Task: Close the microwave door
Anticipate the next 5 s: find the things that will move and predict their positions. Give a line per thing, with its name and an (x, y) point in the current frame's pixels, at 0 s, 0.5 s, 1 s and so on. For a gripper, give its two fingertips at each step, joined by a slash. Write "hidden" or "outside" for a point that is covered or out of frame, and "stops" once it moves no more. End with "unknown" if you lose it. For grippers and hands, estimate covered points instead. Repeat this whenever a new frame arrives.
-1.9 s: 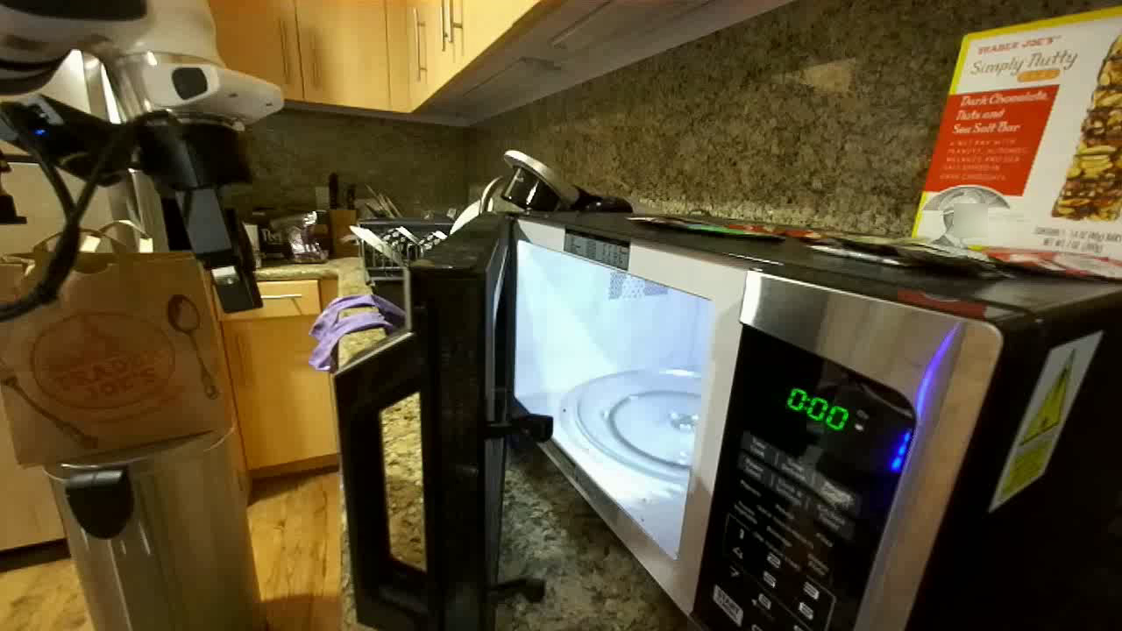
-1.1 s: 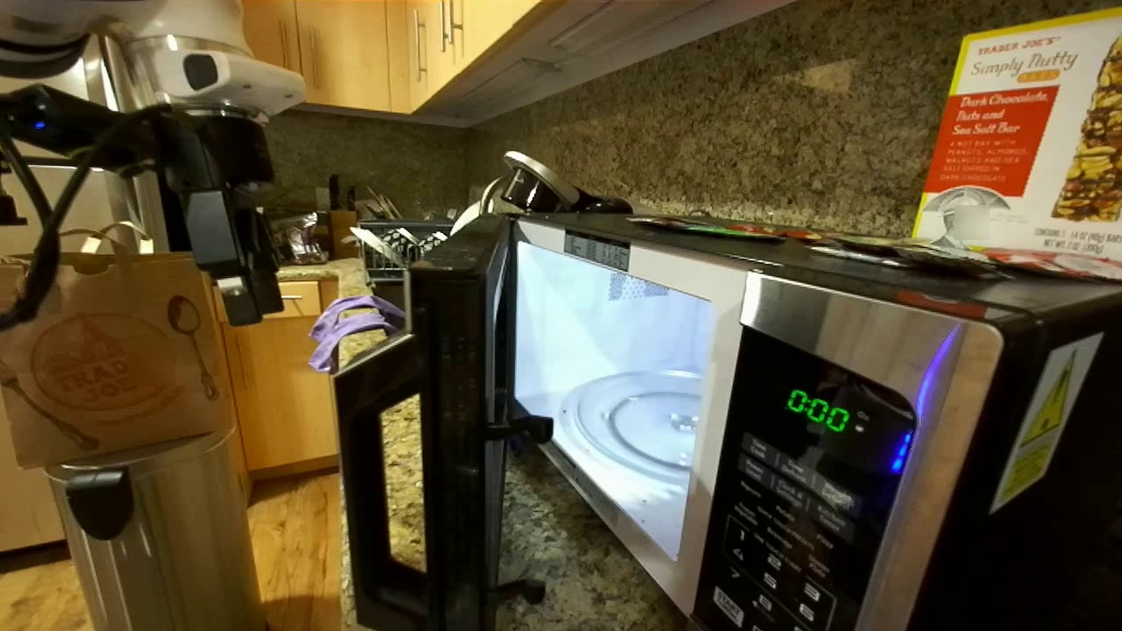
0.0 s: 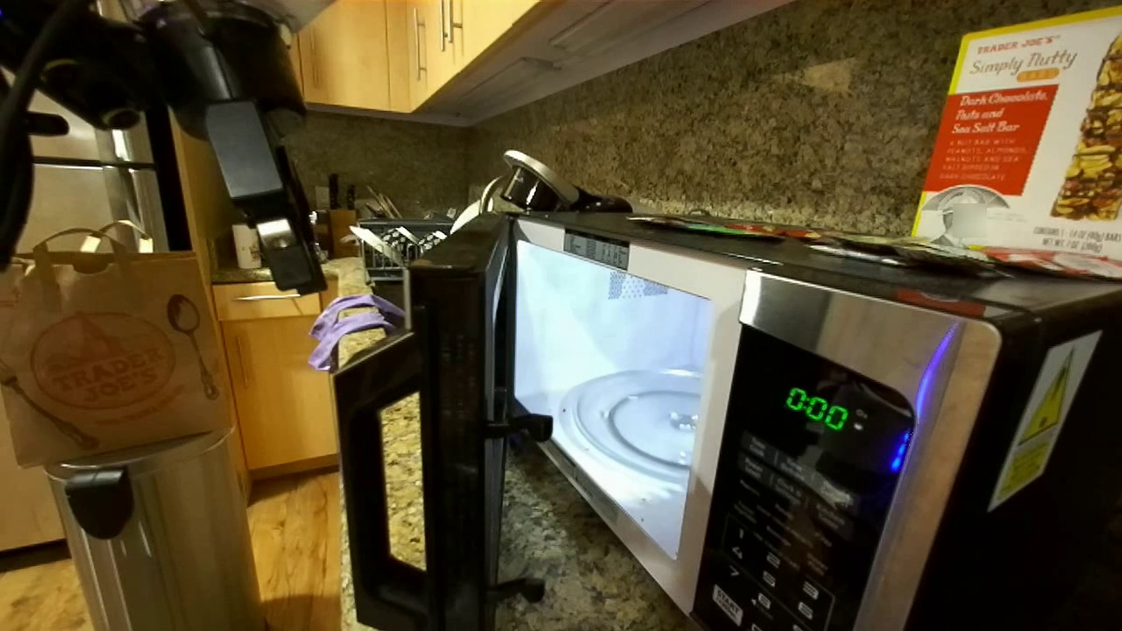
black and steel microwave door: (442, 435) (442, 435) (442, 435) (442, 435) (442, 435) (442, 435) (442, 435) (442, 435) (442, 435) (442, 435) (465, 432)
gripper: (298, 288)/(316, 294) (173, 300)/(244, 308) (12, 333)/(162, 335) outside/(143, 309) outside/(158, 318) outside/(185, 326) (143, 344)/(304, 346) (236, 365)/(374, 355) (193, 387)/(335, 378) (189, 392)/(332, 383) (224, 402)/(368, 383)

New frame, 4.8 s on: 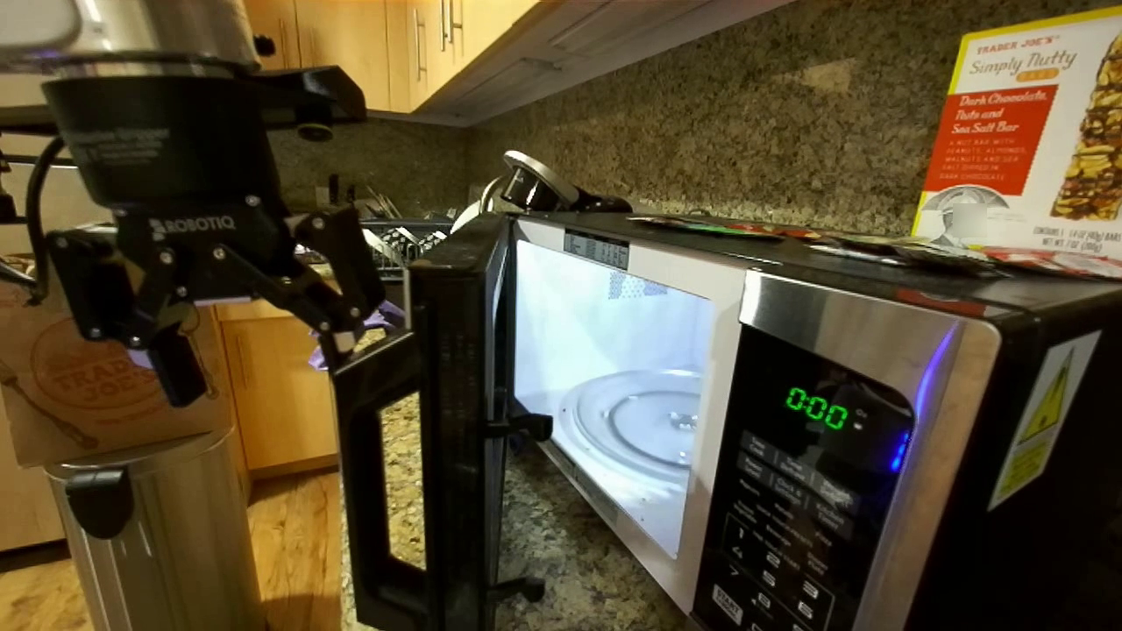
black and steel microwave door: (442, 435) (499, 429) (557, 423) (597, 417) (612, 414) stops
gripper: (195, 402)/(339, 392) (275, 400)/(420, 363) (326, 397)/(473, 348) (386, 348)/(539, 278) (395, 336)/(545, 265) (489, 302)/(617, 237) (580, 326)/(712, 264) (637, 313)/(772, 245) (664, 308)/(799, 231) (615, 321)/(750, 247) (476, 351)/(593, 275)

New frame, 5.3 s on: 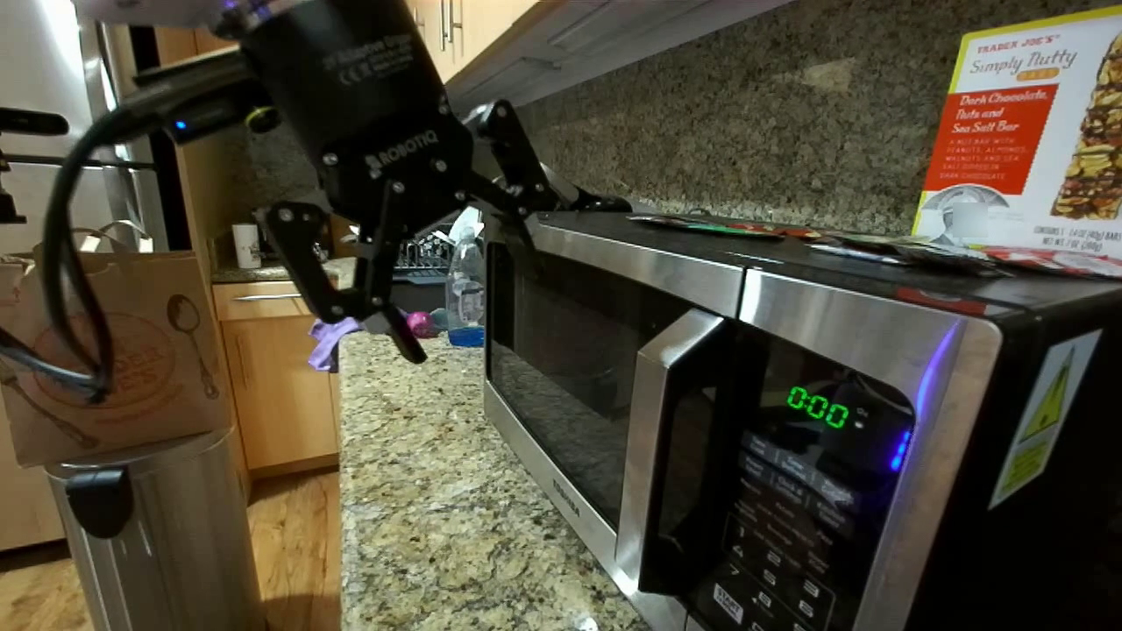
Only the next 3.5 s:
gripper: (424, 358)/(532, 281) (404, 358)/(513, 280) (318, 378)/(428, 316) (208, 493)/(324, 420) (230, 460)/(316, 401) (238, 306)/(276, 296) (279, 260)/(252, 263) (290, 256)/(251, 259)

